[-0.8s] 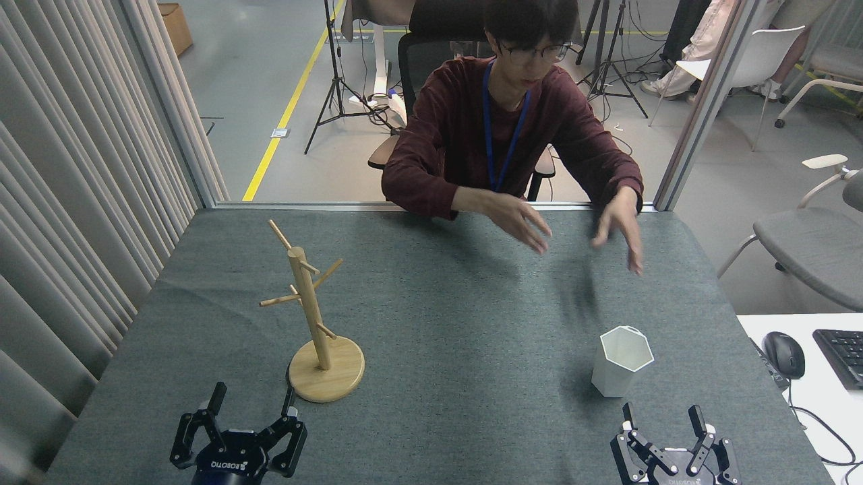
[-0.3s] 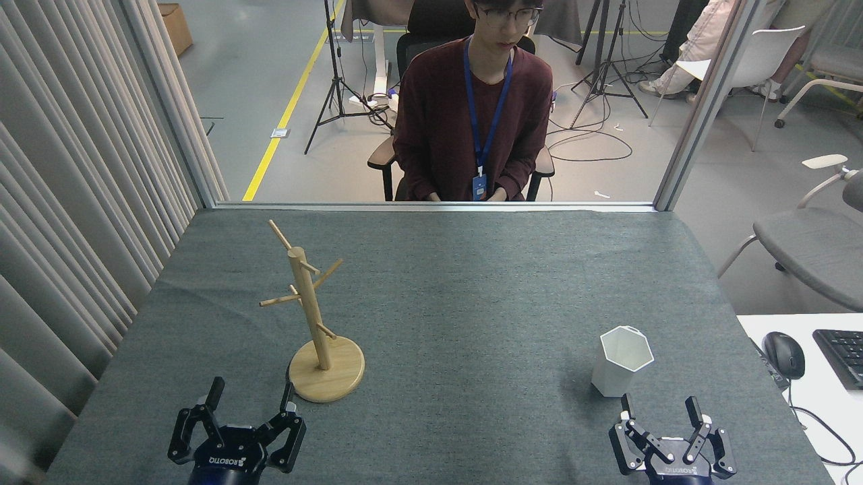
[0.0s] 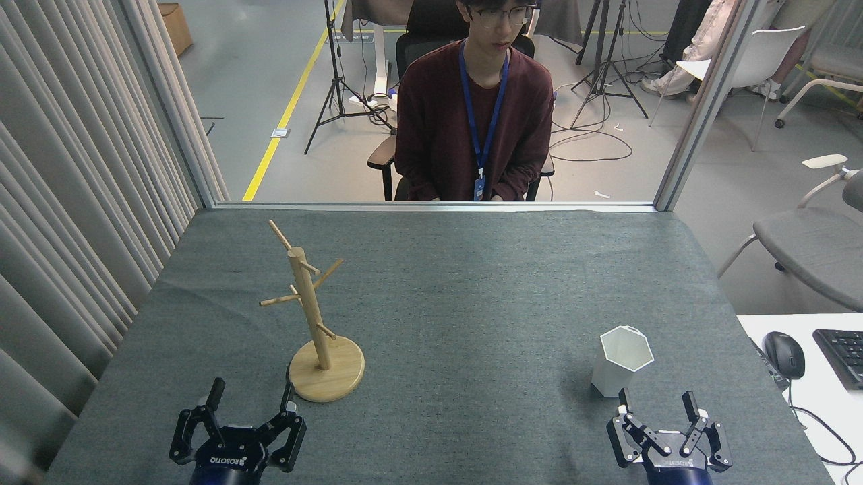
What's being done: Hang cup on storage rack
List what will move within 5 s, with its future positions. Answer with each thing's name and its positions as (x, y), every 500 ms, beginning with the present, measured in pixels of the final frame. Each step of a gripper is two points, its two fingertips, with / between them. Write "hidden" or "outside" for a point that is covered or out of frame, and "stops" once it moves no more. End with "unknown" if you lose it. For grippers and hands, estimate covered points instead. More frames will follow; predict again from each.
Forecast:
white hexagonal cup: (622, 361) (622, 361) (622, 361) (622, 361) (620, 358) (618, 331) (579, 327) (500, 367) (463, 381) (449, 397) (442, 409)
robot's left gripper: (225, 378)/(289, 381) (222, 379)/(286, 381) (220, 382)/(284, 385) (218, 383)/(282, 385) (216, 380)/(281, 384) (222, 379)/(286, 384) (386, 404)/(439, 440) (414, 389)/(466, 425) (420, 389)/(472, 426) (419, 386)/(472, 423) (422, 384)/(471, 419)
robot's right gripper: (683, 391)/(624, 390) (671, 365)/(616, 363) (660, 359)/(606, 359) (655, 356)/(602, 356) (650, 355)/(601, 354) (633, 337)/(599, 338) (587, 318)/(548, 325) (506, 371)/(465, 385) (481, 374)/(439, 391) (464, 391)/(421, 409) (453, 409)/(410, 429)

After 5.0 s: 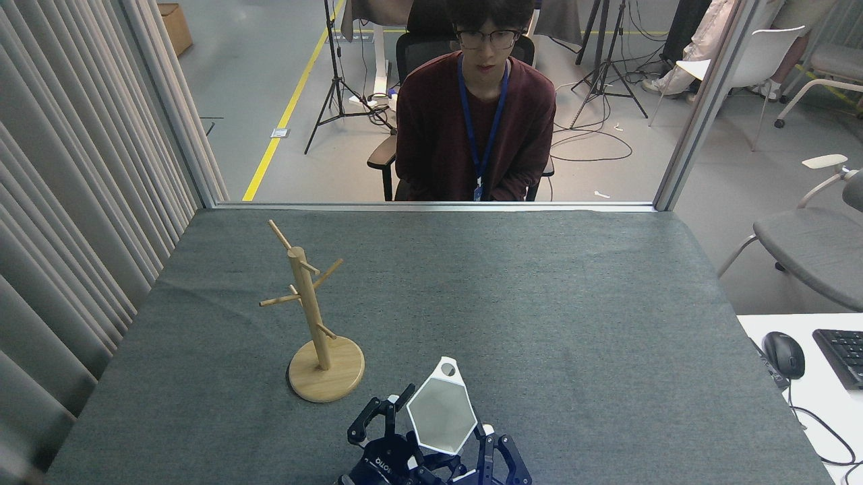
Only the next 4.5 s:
white hexagonal cup: (442, 410) (442, 408) (439, 405) (429, 399) (284, 362) (244, 341) (258, 331) (289, 330) stops
robot's left gripper: (422, 384)/(471, 419) (432, 387)/(465, 411) (432, 385)/(464, 409) (424, 380)/(457, 402) (260, 345)/(297, 349) (209, 328)/(244, 331) (234, 317)/(266, 324) (249, 315)/(304, 332) (260, 331)/(313, 349) (238, 374)/(300, 380)
robot's right gripper: (453, 409)/(410, 429) (466, 410)/(403, 439) (474, 395)/(408, 423) (631, 340)/(575, 323) (673, 387)/(614, 372) (673, 385)/(614, 371) (672, 384)/(613, 370) (674, 385)/(615, 371) (671, 386)/(613, 373) (681, 391)/(621, 382)

